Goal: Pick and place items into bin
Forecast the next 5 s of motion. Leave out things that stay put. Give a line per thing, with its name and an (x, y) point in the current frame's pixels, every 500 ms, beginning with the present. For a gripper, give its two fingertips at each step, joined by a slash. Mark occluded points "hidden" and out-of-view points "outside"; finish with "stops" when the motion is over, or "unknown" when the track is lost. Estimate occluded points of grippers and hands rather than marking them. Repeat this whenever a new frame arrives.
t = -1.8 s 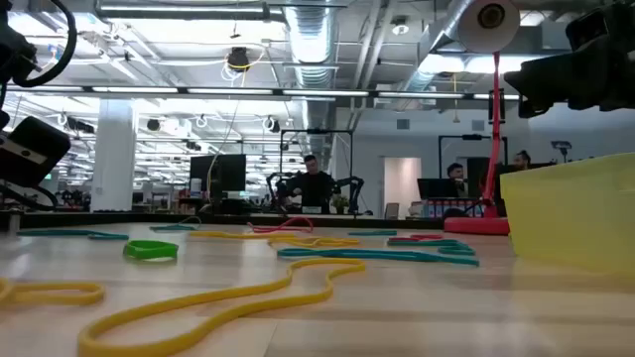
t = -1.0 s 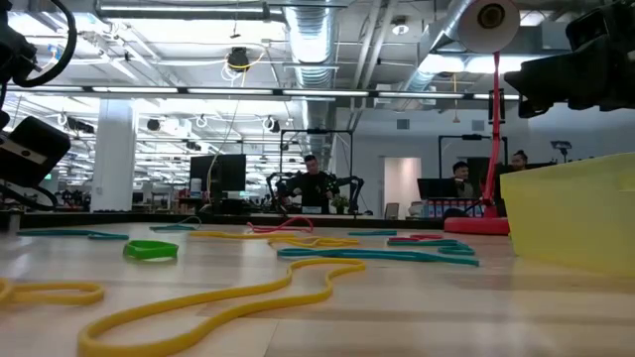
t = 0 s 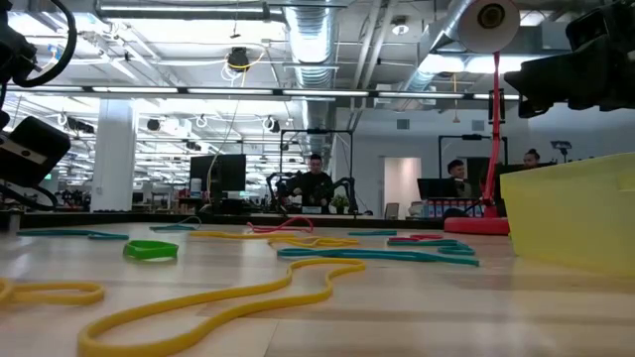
robot's left gripper: outside outside (125, 136)/(114, 131) (210, 43)/(208, 41) outside outside outside outside (181, 1)/outside (207, 72)/(211, 66) (179, 169)/(184, 167)
robot's right gripper: (518, 72)/(504, 79) (518, 72)/(504, 79) (518, 72)/(504, 79) (518, 72)/(504, 79) (518, 72)/(504, 79) (512, 47)/(500, 55) (477, 0)/(472, 17) outside (371, 44)/(377, 58) (372, 60)/(378, 74) (401, 51)/(406, 64)

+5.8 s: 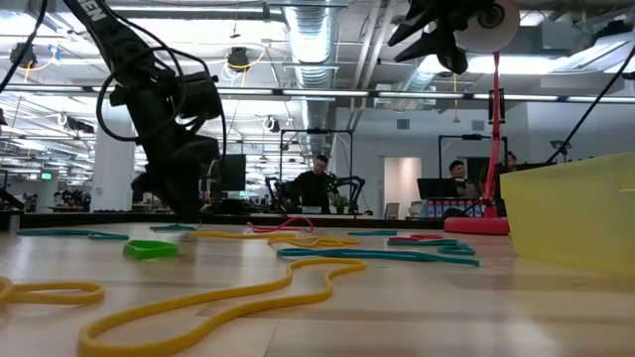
small teal rubber band: (176, 226) (176, 226) (177, 225) (190, 200) (243, 84) (265, 27) (265, 32) (259, 39) (261, 37) (262, 32) (264, 39)
robot's left gripper: (191, 219)/(196, 217) (185, 212)/(190, 212) (181, 228)/(185, 228) (197, 213)/(197, 213) (260, 62)/(260, 62) (271, 20)/(271, 19) (271, 27)/(271, 26) (267, 36)/(267, 36) (268, 31)/(268, 31) (269, 24)/(269, 24) (269, 28)/(269, 26)
robot's right gripper: (389, 46)/(394, 60) (387, 47)/(393, 60) (387, 50)/(393, 63) (387, 52)/(394, 64) outside/(362, 13) outside outside/(268, 10) (265, 12)/(269, 28) (270, 24)/(275, 39) (270, 24)/(275, 39) (272, 29)/(272, 30)

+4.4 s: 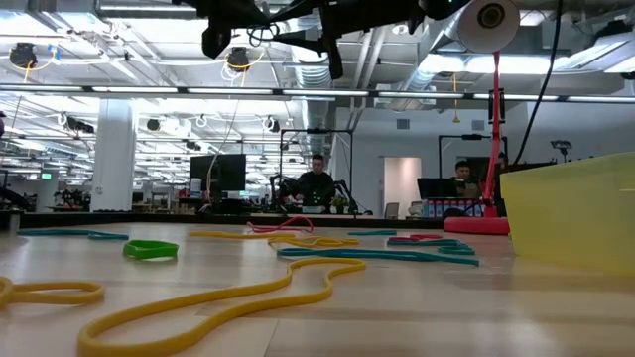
small teal rubber band: (262, 33) (261, 30) (275, 78) (372, 55) (589, 115) (627, 124) (595, 243) hidden hidden hidden hidden
robot's left gripper: (269, 24)/(269, 24) (269, 26)/(270, 26) (267, 34)/(270, 22) (265, 41)/(269, 29) stops
robot's right gripper: (270, 24)/(275, 39) (271, 29)/(272, 30) (281, 63)/(281, 63) (378, 39)/(378, 39) (608, 4)/(608, 4) outside (631, 179)/(633, 179) (560, 97)/(577, 107) (444, 138)/(457, 145) (440, 206)/(451, 208) (446, 248)/(456, 246)

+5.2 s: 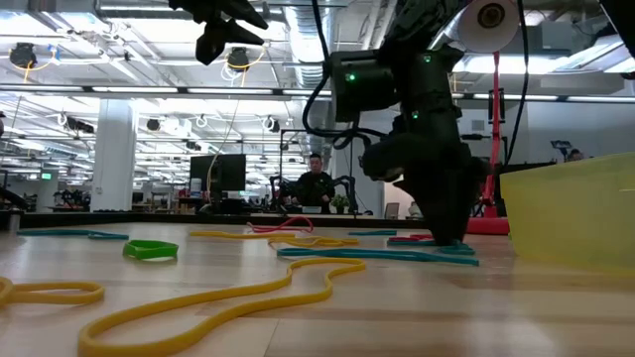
teal rubber band: (436, 246) (459, 161) (482, 76) (536, 95) (598, 139) (568, 181) (538, 223) hidden hidden hidden hidden
robot's right gripper: (446, 250)/(456, 248) (457, 228)/(457, 228) (491, 65)/(491, 65) outside outside (574, 213)/(574, 213) (549, 225)/(558, 223) (565, 199)/(577, 198) (464, 127)/(476, 131) (405, 146)/(414, 149) (387, 204)/(395, 205)

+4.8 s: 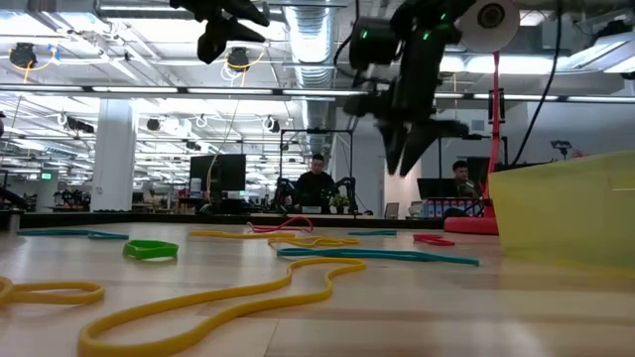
teal rubber band: (373, 233) (373, 233) (373, 233) (375, 233) (377, 233) (375, 233) (334, 188) (355, 84) (500, 103) (589, 121) (594, 140)
robot's right gripper: (392, 177)/(401, 179) (385, 219)/(393, 219) (388, 222)/(396, 221) (387, 230)/(396, 230) (389, 234)/(396, 234) (373, 230)/(373, 230) (329, 156)/(329, 156) (366, 43)/(366, 43) (516, 16)/(516, 16) outside (622, 64)/(622, 64)

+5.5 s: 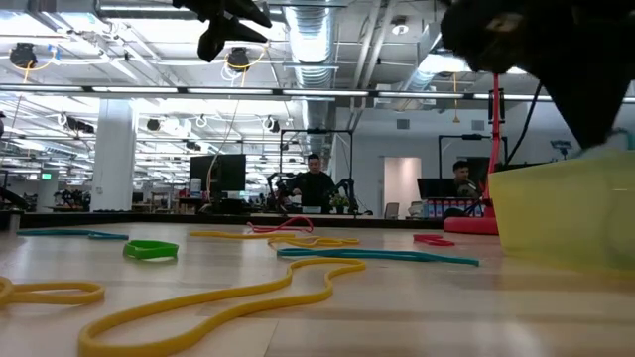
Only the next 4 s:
teal rubber band: (598, 159) (599, 223) hidden hidden hidden hidden hidden hidden hidden
large teal rubber band: (377, 256) (377, 256) (377, 256) (377, 256) (377, 256) (377, 256) (378, 252) (372, 250) (359, 207)
robot's left gripper: (266, 40)/(270, 28) (266, 41)/(270, 29) (268, 26)/(269, 12) (265, 28)/(266, 14) (263, 30)/(265, 16) (264, 30)/(265, 16) (264, 33)/(266, 19) (264, 37)/(266, 24) (264, 37)/(266, 24)
robot's right gripper: (592, 149)/(592, 149) (593, 184)/(611, 181) (437, 95)/(449, 108) (395, 183)/(405, 188) (390, 244)/(402, 246) (402, 258)/(412, 258) (406, 265)/(410, 265) (394, 235)/(395, 235) (379, 170)/(379, 170)

